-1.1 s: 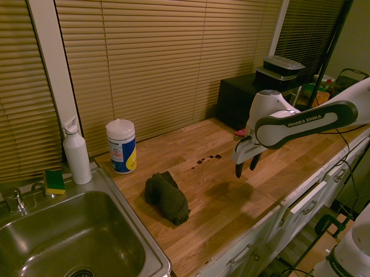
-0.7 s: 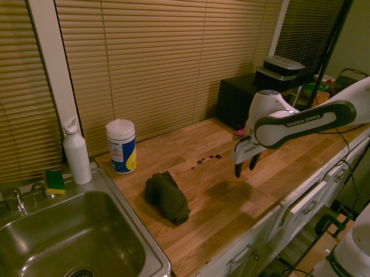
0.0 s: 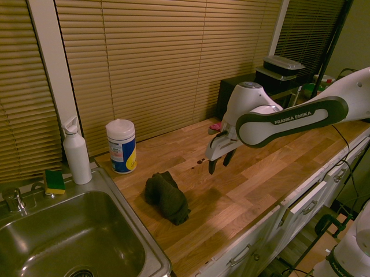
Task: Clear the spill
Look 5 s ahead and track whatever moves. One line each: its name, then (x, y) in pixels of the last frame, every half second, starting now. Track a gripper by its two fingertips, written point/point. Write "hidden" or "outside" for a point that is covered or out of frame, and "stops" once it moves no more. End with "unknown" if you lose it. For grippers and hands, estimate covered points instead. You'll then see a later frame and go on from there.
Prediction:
dark green cloth: (167, 197) (167, 197) (167, 197) (168, 198) (168, 198) (170, 195) (177, 185) (188, 172) (199, 163) (214, 154) (222, 150)
gripper: (223, 165)/(210, 172) (199, 173)/(184, 182) (182, 182)/(166, 192) (173, 187)/(157, 197) (173, 187)/(160, 196) (173, 187)/(166, 191) (179, 178)/(176, 180) (191, 167)/(188, 168) (202, 158)/(199, 159) (217, 151)/(214, 151) (229, 146)/(226, 146)

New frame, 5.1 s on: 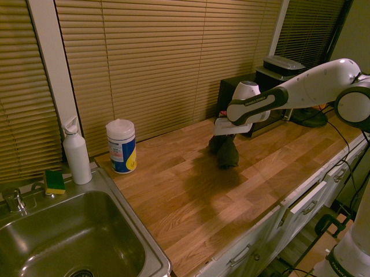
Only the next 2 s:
dark green cloth: (224, 149) (211, 158) (189, 177) (174, 190) (166, 196)
gripper: (227, 146)/(225, 147) (211, 153)/(208, 154) (189, 171)/(185, 172) (171, 185)/(167, 187) (158, 190)/(154, 192)

